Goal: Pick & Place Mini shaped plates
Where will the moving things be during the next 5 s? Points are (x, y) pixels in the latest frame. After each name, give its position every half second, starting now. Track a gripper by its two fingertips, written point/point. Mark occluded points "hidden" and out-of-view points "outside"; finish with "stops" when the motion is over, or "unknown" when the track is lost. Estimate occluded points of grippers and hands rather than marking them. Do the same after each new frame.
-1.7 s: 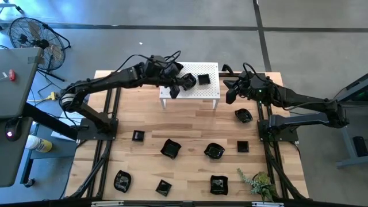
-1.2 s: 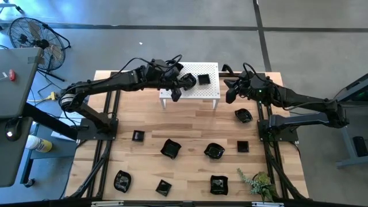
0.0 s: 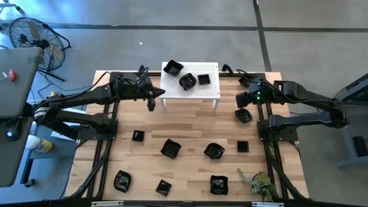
black rounded mini plate: (244, 116) (244, 116) (244, 116) (244, 116) (244, 116) (244, 116) (244, 116) (241, 116) (240, 115) (235, 103) (218, 86)
robot's left gripper: (165, 90)/(165, 90) (166, 83)/(166, 83) stops
robot's right gripper: (238, 98)/(241, 97) (237, 116)/(239, 115) (241, 116)/(245, 115) (241, 108)/(244, 105) (242, 107)/(244, 104) (242, 110)/(243, 107) (244, 113)/(245, 110) (243, 111)/(243, 111) (243, 110)/(243, 110) (243, 103)/(243, 103) (216, 78)/(216, 78)

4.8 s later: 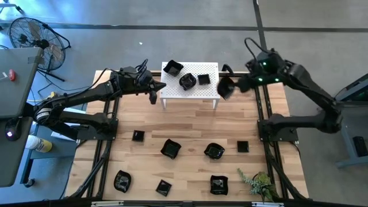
black rounded mini plate: (225, 88) (207, 83) (189, 78) (187, 80) stops
robot's right gripper: (232, 85)/(232, 85) (201, 78)/(201, 78) (198, 79)/(198, 79) (195, 79)/(196, 79) (203, 74)/(203, 74) (230, 82)/(230, 82) (240, 86)/(243, 86) (240, 87)/(244, 86) (240, 85)/(243, 84) (239, 83)/(243, 82) (237, 81)/(241, 80)

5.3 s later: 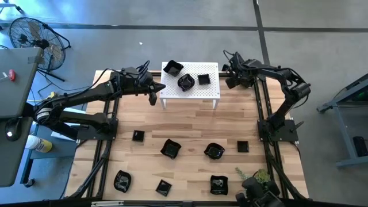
black wavy-edged mini plate: (247, 81) (247, 81) (247, 81) (247, 81) (247, 82) (246, 84) (250, 93) (236, 111) (233, 115) stops
robot's right gripper: (238, 82)/(241, 80) (238, 83)/(241, 81) (238, 84)/(241, 82) (238, 84)/(241, 82) (238, 84)/(241, 83) (240, 85)/(240, 85) (244, 92)/(244, 92) (234, 107)/(234, 107) (236, 119)/(240, 119) (236, 116)/(240, 117) (236, 115)/(239, 116)

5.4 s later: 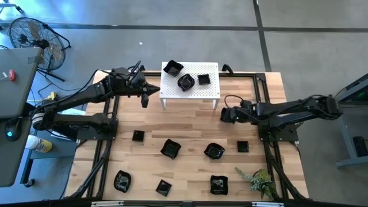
black wavy-edged mini plate: (229, 115) (214, 118) (190, 119) (179, 121) (177, 122) (177, 122) (177, 122) (177, 122) (177, 122) (179, 123) (183, 124)
robot's left gripper: (160, 88)/(160, 88) (160, 90)/(160, 90) (160, 91)/(160, 91) (159, 92)/(159, 92) (159, 99)/(159, 99) (161, 114)/(161, 114) (169, 118)/(169, 119) (170, 112)/(173, 116) (169, 115)/(173, 119) (171, 119)/(171, 119) (174, 123)/(174, 123)
robot's right gripper: (234, 117)/(234, 117) (220, 117)/(220, 117) (193, 117)/(193, 117) (183, 116)/(184, 116) (178, 115)/(180, 113) (202, 111)/(202, 111) (214, 106)/(214, 105) (215, 105)/(215, 105) stops

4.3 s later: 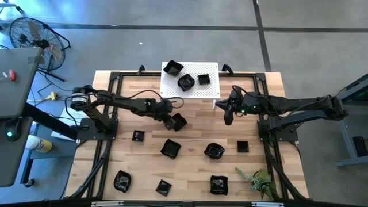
black wavy-edged mini plate: (177, 122) (182, 124) (186, 126) (181, 99) (173, 64) (174, 67) stops
robot's left gripper: (169, 116)/(172, 119) (171, 121)/(171, 121) (178, 125)/(178, 125) (176, 93)/(176, 93) (165, 66)/(165, 66) (165, 68)/(165, 68) (163, 66)/(166, 67) (166, 66)/(166, 66) (177, 80)/(177, 80) (179, 96)/(179, 96) (164, 101)/(164, 101)
robot's right gripper: (215, 104)/(215, 103) (215, 103)/(215, 103) (216, 103)/(216, 102) (218, 99)/(218, 99) (218, 98)/(218, 98) (218, 98)/(219, 97) (218, 97)/(218, 97) (219, 96)/(219, 96) (217, 104)/(218, 104) (217, 110)/(217, 110) (217, 126)/(217, 126)

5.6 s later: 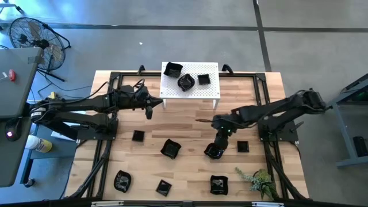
black square mini plate: (243, 147) (243, 147) (243, 147) (243, 147) (243, 147) (242, 147) (242, 148) (239, 147) (233, 145) (210, 102) (209, 79)
robot's right gripper: (216, 140)/(217, 136) (213, 146)/(214, 142) (221, 142)/(222, 138) (240, 141)/(240, 137) (239, 141)/(240, 137) (240, 144)/(241, 140) (240, 143)/(240, 143) (238, 143)/(238, 143) (233, 141)/(233, 140) (214, 99)/(214, 98) (209, 79)/(210, 79)

